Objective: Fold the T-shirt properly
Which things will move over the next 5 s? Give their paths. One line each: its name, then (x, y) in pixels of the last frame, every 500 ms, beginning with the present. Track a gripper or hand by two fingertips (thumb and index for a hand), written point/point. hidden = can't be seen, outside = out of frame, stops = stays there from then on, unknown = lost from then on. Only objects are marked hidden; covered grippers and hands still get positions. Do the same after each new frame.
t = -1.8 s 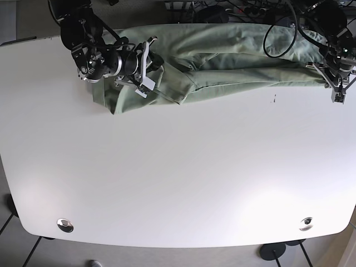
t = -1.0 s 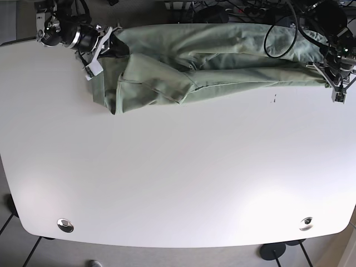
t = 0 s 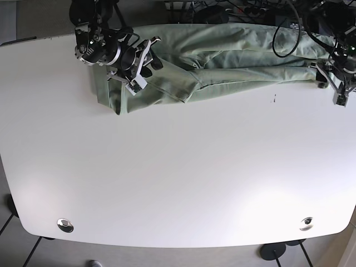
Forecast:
light green polo shirt: (207, 63) (207, 73) (207, 82) (207, 82) (207, 82) (207, 81) (207, 79) (208, 78) stops
robot's left gripper: (340, 92)/(323, 87) (319, 69)/(314, 68) (326, 96)/(316, 94) (331, 134)/(316, 134) (321, 133)/(306, 133) (329, 142)/(328, 142) (336, 108)/(335, 108) (332, 90)/(330, 89) (328, 91)/(326, 91) stops
robot's right gripper: (158, 69)/(149, 75) (156, 74)/(148, 78) (147, 89)/(139, 92) (148, 89)/(140, 93) (148, 90)/(141, 93) (149, 90)/(141, 93) (149, 89)/(141, 93) (129, 85)/(122, 87) (147, 68)/(126, 76) (148, 79)/(147, 79) (120, 102)/(119, 102)

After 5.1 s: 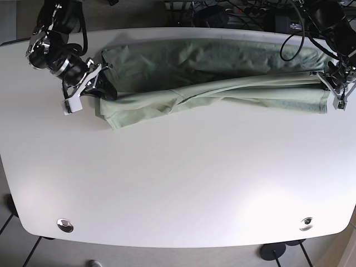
light green polo shirt: (210, 78) (204, 73) (204, 73) (206, 76) (206, 80) (206, 80) (203, 80) (185, 82) (181, 82) stops
robot's left gripper: (329, 91)/(327, 91) (329, 91)/(327, 90) (335, 91)/(321, 87) (326, 76)/(317, 75) (345, 84)/(327, 85) (338, 76)/(324, 81) (320, 79)/(319, 79) (235, 96)/(234, 95) (216, 95)/(215, 93) (209, 91)/(196, 77) (242, 94)/(237, 91)
robot's right gripper: (112, 97)/(111, 98) (108, 64)/(106, 64) (117, 74)/(104, 79) (118, 78)/(113, 79) (107, 84)/(102, 84) (110, 85)/(105, 85) (110, 84)/(105, 85) (112, 85)/(108, 85) stops

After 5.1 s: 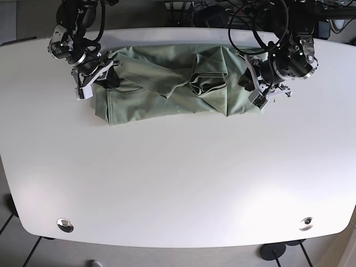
light green polo shirt: (179, 82) (179, 82) (180, 82) (180, 83) (181, 83) (182, 83) (185, 83) (185, 87) (189, 92) (195, 94) (197, 95)
robot's left gripper: (246, 91)/(242, 87) (179, 65)/(176, 60) (238, 83)/(234, 79) (202, 114)/(198, 110) (249, 99)/(244, 95) (262, 86)/(260, 85) (263, 85)/(260, 84) (257, 86)/(254, 85) (226, 91)/(223, 89) (225, 91)/(223, 89) (284, 100)/(281, 99)
robot's right gripper: (115, 84)/(110, 85) (115, 84)/(110, 85) (118, 84)/(113, 85) (118, 83)/(114, 83) (119, 89)/(112, 90) (97, 86)/(80, 84) (140, 89)/(126, 88) (131, 100)/(129, 100) (198, 101)/(197, 102) (222, 84)/(211, 96) (225, 82)/(213, 97)

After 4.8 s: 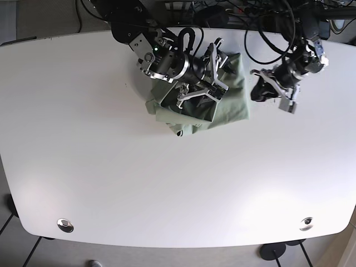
light green polo shirt: (197, 95) (197, 95) (191, 98) (194, 99) (194, 101) (191, 103) (187, 106) (180, 110) (178, 111) (186, 117) (190, 120)
robot's left gripper: (259, 104)/(257, 104) (256, 88)/(253, 87) (235, 88)/(232, 87) (250, 92)/(248, 91) (282, 99)/(279, 98) (219, 97)/(217, 95) (229, 85)/(226, 83) (220, 92)/(217, 89) (198, 89)/(196, 86) (225, 133)/(223, 131) (220, 153)/(218, 151)
robot's right gripper: (232, 78)/(218, 97) (221, 81)/(209, 94) (231, 98)/(229, 99) (243, 91)/(237, 99) (202, 121)/(182, 132) (189, 132)/(173, 139) (154, 149)/(151, 149) (151, 152)/(133, 154) (142, 149)/(139, 150) (136, 122)/(133, 123) (150, 108)/(139, 111)

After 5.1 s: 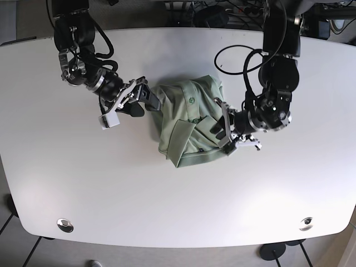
light green polo shirt: (191, 121) (191, 121) (186, 120) (181, 118) (187, 121) (207, 130) (254, 122) (320, 104) (346, 97) stops
dark olive T-shirt: hidden hidden hidden hidden hidden hidden hidden hidden hidden (154, 224) (179, 157)
robot's left gripper: (219, 141)/(215, 137) (210, 103)/(201, 96) (222, 103)/(220, 101) (226, 113)/(220, 108) (220, 138)/(202, 135) (205, 127)/(185, 120) (338, 115)/(322, 114) outside/(350, 92) (307, 132)/(289, 120) (252, 120)/(234, 113) (265, 113)/(240, 108)
robot's right gripper: (155, 110)/(141, 114) (163, 103)/(151, 106) (147, 108)/(146, 108) (135, 113)/(122, 114) (157, 90)/(146, 93) (145, 98)/(133, 101) (147, 104)/(136, 106) (148, 106)/(137, 108) (144, 105)/(133, 108) (140, 96)/(129, 101) (176, 118)/(156, 132)

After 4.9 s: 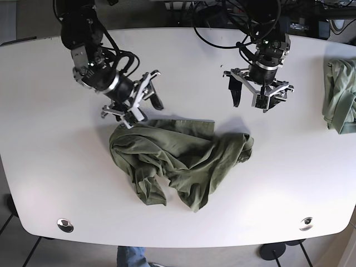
light green polo shirt: (346, 96) (346, 96) (346, 96) (346, 96) (346, 96) (346, 96) (349, 135) (351, 188) hidden hidden hidden
dark olive T-shirt: (179, 157) (179, 157) (167, 136) (162, 127) (162, 128) (167, 134) (196, 181) (216, 207) (224, 203) (225, 206) (219, 201)
human hand: outside outside outside outside outside outside (353, 165)/(352, 173) (350, 202)/(349, 207) outside outside outside
robot's left gripper: (265, 114)/(240, 109) (275, 110)/(250, 106) (273, 108)/(249, 104) (316, 100)/(293, 102) (334, 98)/(312, 102) (331, 99)/(309, 103) (280, 103)/(256, 97) (262, 110)/(238, 106) (211, 145)/(187, 140) (189, 154)/(167, 148) (251, 150)/(249, 150)
robot's right gripper: (161, 111)/(147, 120) (181, 137)/(166, 147) (160, 104)/(155, 107) (211, 94)/(195, 114) (229, 98)/(217, 116) (224, 157)/(221, 159) (225, 244)/(221, 247) outside outside outside outside

